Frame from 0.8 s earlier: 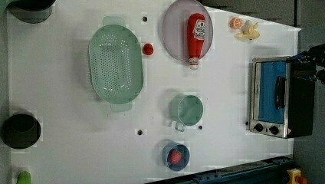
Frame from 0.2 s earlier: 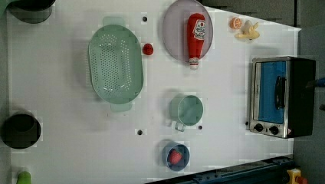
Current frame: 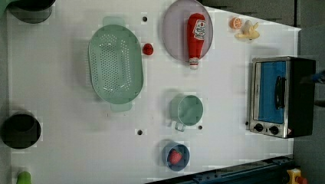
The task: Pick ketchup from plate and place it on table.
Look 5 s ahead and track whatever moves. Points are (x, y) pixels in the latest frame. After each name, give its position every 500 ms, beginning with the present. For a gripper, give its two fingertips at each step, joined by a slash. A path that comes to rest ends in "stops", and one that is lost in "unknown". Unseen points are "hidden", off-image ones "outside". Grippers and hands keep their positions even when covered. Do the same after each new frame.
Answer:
red plush ketchup bottle: (196, 39) (196, 39) (196, 39) (196, 39) (196, 39) (196, 39) (195, 38) (197, 37) (220, 33) (256, 40) (292, 52)
black robot gripper: (301, 81)/(314, 103) (254, 68)/(271, 85) (228, 63)/(245, 72) (208, 56)/(225, 61) (197, 48)/(214, 52) (191, 43)/(207, 47) (186, 42)/(201, 45) (187, 43)/(200, 46) (209, 38)/(223, 42) (243, 44)/(258, 47) (279, 55)/(292, 59)

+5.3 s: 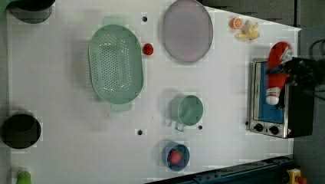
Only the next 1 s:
red plush ketchup bottle: (278, 71) (248, 88) (229, 99)
black robot gripper: (266, 72)/(280, 76) (236, 90)/(251, 95) (218, 102)/(234, 107)

